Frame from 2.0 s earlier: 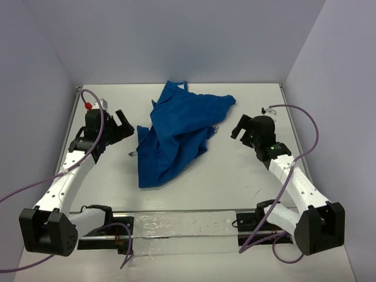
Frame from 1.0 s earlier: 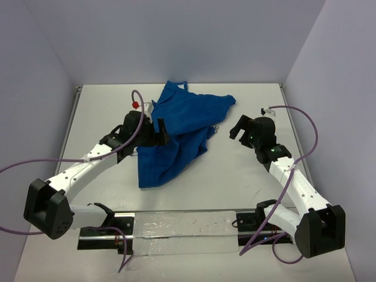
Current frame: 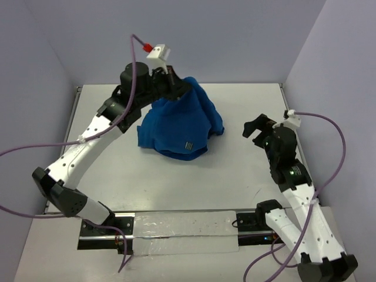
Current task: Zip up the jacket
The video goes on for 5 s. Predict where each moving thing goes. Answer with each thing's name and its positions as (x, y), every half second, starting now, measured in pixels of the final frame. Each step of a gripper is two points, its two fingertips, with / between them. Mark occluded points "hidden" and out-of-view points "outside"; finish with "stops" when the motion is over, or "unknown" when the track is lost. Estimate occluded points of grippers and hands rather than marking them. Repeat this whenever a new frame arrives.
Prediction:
blue jacket with grey lining: (181, 122) (192, 130) (200, 135) (200, 135) (200, 135) (200, 135) (200, 135) (199, 133) (182, 99) (187, 91) (185, 129)
robot's left gripper: (192, 86)/(192, 86) (217, 113)/(233, 114) (143, 135)/(158, 124) (138, 147)/(151, 134) (143, 151)/(155, 138) (145, 150)/(157, 138) (151, 146)/(153, 144) (154, 144)/(154, 144) (142, 84)/(142, 84) (135, 76)/(135, 76) (129, 146)/(142, 134)
robot's right gripper: (246, 123)/(265, 132) (262, 122)/(281, 133) (218, 125)/(238, 128) (210, 126)/(230, 129) (209, 129)/(229, 132) (209, 129)/(228, 133) (211, 128)/(223, 131) (217, 130)/(217, 130) (217, 88)/(217, 88) (235, 87)/(235, 87) (231, 129)/(247, 135)

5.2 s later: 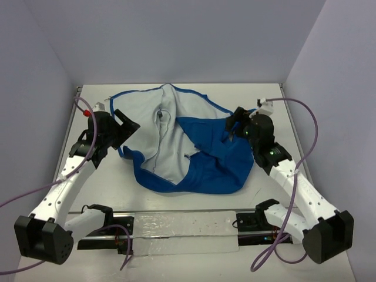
blue jacket with grey lining: (184, 141) (184, 141) (186, 140) (186, 140) (184, 140) (184, 140) (184, 140) (184, 140) (186, 139) (190, 138) (194, 131)
robot's left gripper: (126, 137)/(138, 125) (101, 134)/(115, 120) (127, 149)/(129, 148) (153, 157)/(153, 157) (148, 160)/(148, 160) (115, 166)/(115, 166) (122, 148)/(122, 148) (120, 155)/(120, 155) (126, 153)/(126, 153) (149, 160)/(149, 160) (146, 161)/(146, 161)
robot's right gripper: (225, 119)/(242, 124) (183, 153)/(202, 148) (227, 146)/(244, 153) (219, 137)/(234, 143) (207, 132)/(226, 135) (220, 121)/(239, 127) (201, 140)/(221, 140) (195, 159)/(214, 156) (208, 157)/(208, 157) (236, 150)/(236, 150) (254, 141)/(254, 141)

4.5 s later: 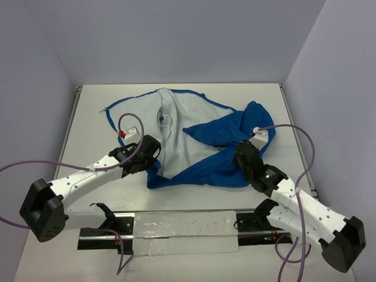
blue jacket with grey lining: (190, 137) (194, 131) (196, 125) (194, 130) (192, 142) (194, 143) (193, 143) (191, 139) (184, 131) (181, 133) (180, 136)
robot's left gripper: (150, 160)/(150, 160) (146, 161)/(146, 161) (122, 99)/(122, 99) (138, 115)/(138, 115) (111, 124)/(127, 112) (109, 119)/(122, 107) (115, 123)/(128, 110) (113, 121)/(127, 110) (114, 120)/(127, 109) (115, 121)/(128, 109) (117, 131)/(131, 118)
robot's right gripper: (238, 150)/(238, 150) (254, 140)/(254, 140) (265, 104)/(265, 104) (251, 106)/(251, 106) (227, 123)/(245, 127) (249, 106)/(267, 117) (241, 104)/(257, 111) (237, 102)/(237, 102) (228, 64)/(228, 64) (216, 78)/(233, 85) (180, 103)/(195, 101)

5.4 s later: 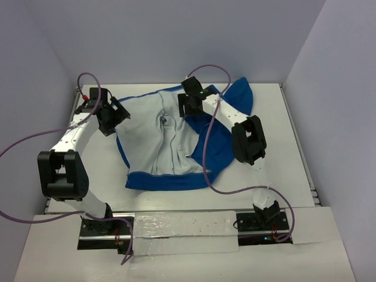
blue jacket with grey lining: (180, 136) (180, 136) (180, 136) (180, 136) (187, 137) (193, 137) (193, 137) (193, 137) (189, 141) (187, 145) (186, 147)
robot's left gripper: (115, 131)/(129, 118) (99, 126)/(110, 112) (100, 117)/(110, 106) (113, 113)/(113, 113) (143, 84)/(143, 84) (192, 111)/(209, 113) (156, 105)/(174, 101) (157, 118)/(168, 115) (151, 126)/(151, 126) (140, 142)/(140, 142) (140, 143)/(140, 143)
robot's right gripper: (183, 116)/(197, 115) (190, 121)/(190, 121) (190, 120)/(190, 120) (191, 121)/(192, 121) (219, 111)/(219, 111) (238, 111)/(249, 120) (202, 90)/(216, 93) (189, 119)/(205, 118) (216, 119)/(216, 119) (251, 113)/(251, 113) (211, 88)/(229, 95)

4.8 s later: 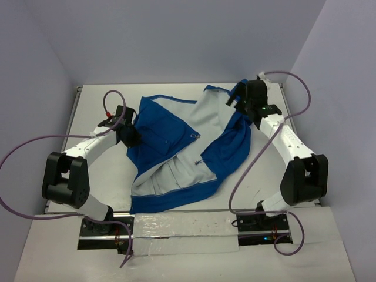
robot's left gripper: (140, 143)/(140, 143) (139, 142)/(139, 142) (139, 142)/(139, 142) (139, 142)/(139, 142) (139, 141)/(139, 141) (138, 141)/(138, 141) (122, 133)/(137, 120) (162, 118)/(172, 107) (176, 127)/(183, 119) (181, 125)/(181, 125) (172, 125)/(172, 125)
robot's right gripper: (229, 101)/(245, 110) (195, 110)/(206, 114) (193, 134)/(204, 139) (190, 133)/(201, 141) (184, 138)/(192, 144) (185, 138)/(185, 138) (180, 128)/(180, 128) (175, 132)/(175, 132) (174, 132)/(174, 132) (174, 132)/(176, 133) (195, 118)/(201, 123)

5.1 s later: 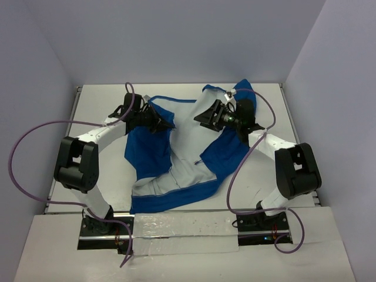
robot's left gripper: (173, 127)/(173, 127) (176, 123)/(176, 123) (176, 122)/(176, 122) (176, 122)/(176, 122) (173, 130)/(176, 117) (170, 116)/(174, 107) (177, 126)/(181, 119) (181, 121)/(182, 120) (181, 122)/(181, 122) (178, 122)/(178, 122) (176, 121)/(176, 121)
robot's right gripper: (194, 118)/(200, 124) (177, 123)/(181, 130) (177, 123)/(178, 125) (177, 122)/(177, 124) (178, 122)/(178, 122) (180, 126)/(180, 126) (179, 123)/(179, 124) (179, 124)/(179, 124) (179, 125)/(179, 126) (180, 121)/(181, 126) (197, 102)/(204, 107)

